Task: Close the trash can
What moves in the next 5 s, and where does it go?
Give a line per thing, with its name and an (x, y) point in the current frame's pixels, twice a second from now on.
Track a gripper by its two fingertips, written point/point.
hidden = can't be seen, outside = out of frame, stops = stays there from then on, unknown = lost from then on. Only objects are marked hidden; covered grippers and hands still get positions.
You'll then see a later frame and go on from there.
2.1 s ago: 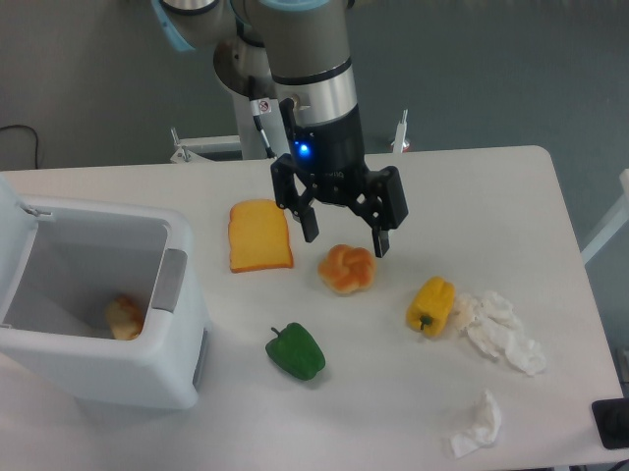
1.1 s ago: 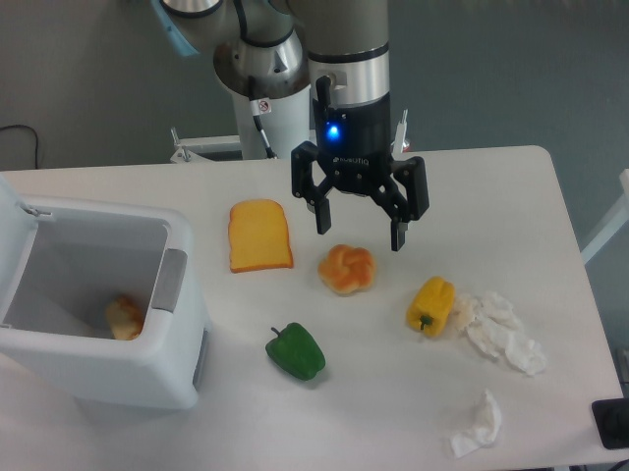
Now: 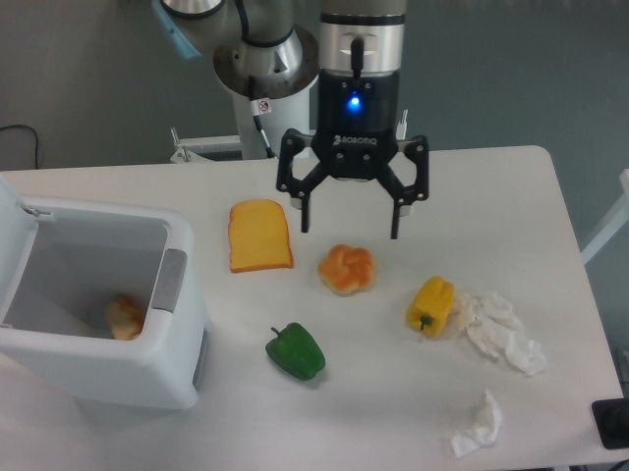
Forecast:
gripper: (393, 229)/(312, 225) (328, 230)/(241, 223) (293, 186)/(199, 176) (204, 162)/(105, 142) (87, 129)/outside outside outside outside outside outside outside

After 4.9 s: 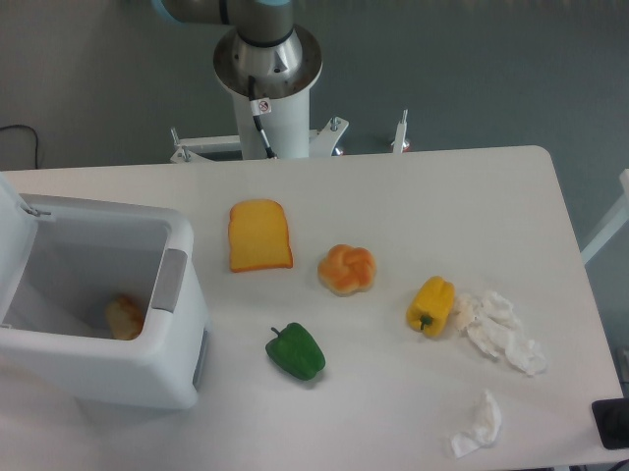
white trash can lid: (12, 240) (11, 228) (18, 231) (38, 250) (52, 259) (61, 263) (64, 264) (67, 266) (69, 267) (72, 269) (74, 270)
gripper: outside outside outside (36, 233)/outside (73, 246)/outside (93, 252)/(19, 213) (108, 257)/(33, 220) (122, 259)/(47, 224) (123, 260)/(49, 225) (125, 263)/(51, 228) (129, 271)/(55, 237)

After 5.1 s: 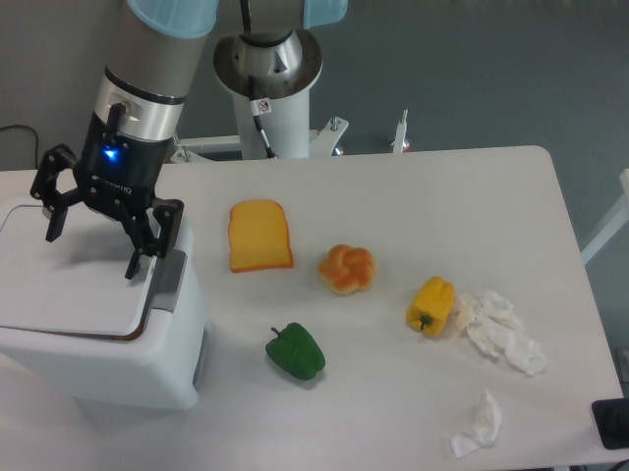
gripper: (129, 272)/(56, 238) (131, 275)/(57, 241) (136, 275)/(63, 242) (138, 276)/(66, 244) (139, 278)/(67, 246) (140, 280)/(68, 247) (143, 280)/(70, 248) (182, 277)/(106, 248) (253, 268)/(173, 246) (329, 261)/(250, 244) (384, 254)/(311, 238)

